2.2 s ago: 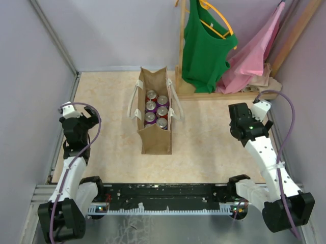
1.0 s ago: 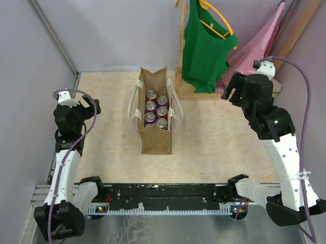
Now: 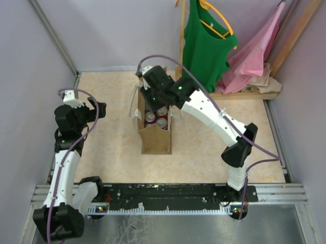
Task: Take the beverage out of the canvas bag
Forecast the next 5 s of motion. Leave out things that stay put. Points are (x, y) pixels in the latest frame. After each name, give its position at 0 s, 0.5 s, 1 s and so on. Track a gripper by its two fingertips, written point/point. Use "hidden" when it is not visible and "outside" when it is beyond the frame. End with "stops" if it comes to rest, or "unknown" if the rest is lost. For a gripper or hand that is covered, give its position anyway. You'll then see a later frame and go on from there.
robot's left gripper: (89, 107)/(105, 104) (90, 110)/(105, 106) (90, 111)/(106, 106) (90, 111)/(105, 107) (90, 112)/(106, 107) (89, 111)/(105, 107) (99, 107)/(114, 107) (122, 95)/(136, 101) (127, 97)/(142, 103) (130, 100)/(142, 104) (140, 107)/(140, 107)
robot's right gripper: (149, 107)/(152, 105) (158, 133)/(167, 127) (156, 140)/(172, 130) (156, 138)/(173, 129) (155, 132)/(172, 122) (155, 130)/(170, 121) (157, 139)/(173, 129) stops

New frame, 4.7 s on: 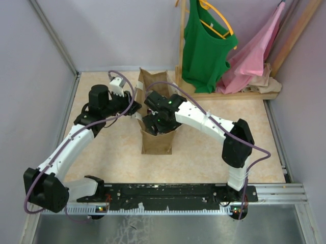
robot's right gripper: (155, 139)/(171, 130) (156, 140)/(172, 131) (155, 143)/(171, 134) (158, 147)/(170, 139) (159, 151)/(171, 143) (166, 151)/(167, 151) (167, 138)/(167, 138) (165, 122)/(165, 122) (164, 111)/(164, 111) (155, 134)/(169, 123) (152, 144)/(165, 134)

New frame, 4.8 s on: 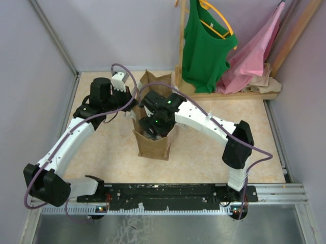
robot's right gripper: (152, 141)/(166, 131) (151, 146)/(164, 137) (154, 149)/(166, 142) (155, 151)/(165, 144) (156, 150)/(165, 144) (156, 146)/(165, 138) (156, 112)/(156, 112) (155, 122)/(162, 117) (155, 142)/(167, 133) (151, 146)/(162, 137) (152, 146)/(162, 139)

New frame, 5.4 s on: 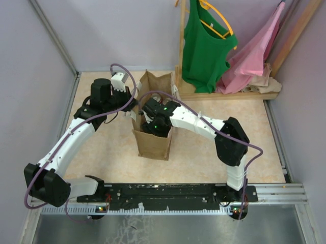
red soda can: hidden hidden (162, 121) (165, 116) (171, 101) (188, 87) (210, 102) (209, 111) (208, 117) (208, 122) (209, 121)
robot's right gripper: (154, 145)/(161, 140) (154, 143)/(163, 136) (152, 114)/(163, 108) (155, 110)/(166, 105) (158, 95)/(171, 91) (180, 65)/(195, 64) (208, 92)/(221, 95) (206, 110)/(217, 114) (206, 111)/(217, 115) (204, 111)/(220, 118) (196, 81)/(212, 85)

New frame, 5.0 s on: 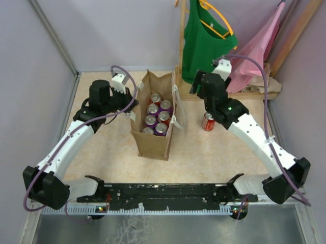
robot's left gripper: (137, 101)/(138, 101) (138, 101)/(138, 101) (138, 102)/(138, 102) (137, 103)/(137, 103) (136, 104)/(136, 104) (137, 107)/(139, 108) stops
robot's right gripper: (197, 84)/(213, 88) (164, 79)/(164, 79) (151, 120)/(155, 119) (155, 138)/(168, 131) (164, 121)/(177, 117) (154, 101)/(167, 98) (161, 107)/(173, 104) (160, 105)/(171, 103) (161, 105)/(171, 103) (161, 106)/(170, 104) (160, 103)/(169, 100)

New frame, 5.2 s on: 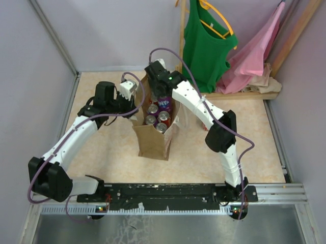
purple soda can: (164, 103) (164, 101) (162, 98) (156, 93) hidden hidden hidden hidden (190, 116) hidden hidden
robot's right gripper: (158, 95)/(167, 92) (158, 93)/(167, 90) (157, 89)/(167, 86) (151, 83)/(161, 80) (149, 70)/(160, 67) (178, 52)/(191, 51) (199, 82)/(210, 82) (195, 93)/(206, 93) (189, 102)/(199, 102) (187, 107)/(197, 107) (185, 99)/(203, 99)

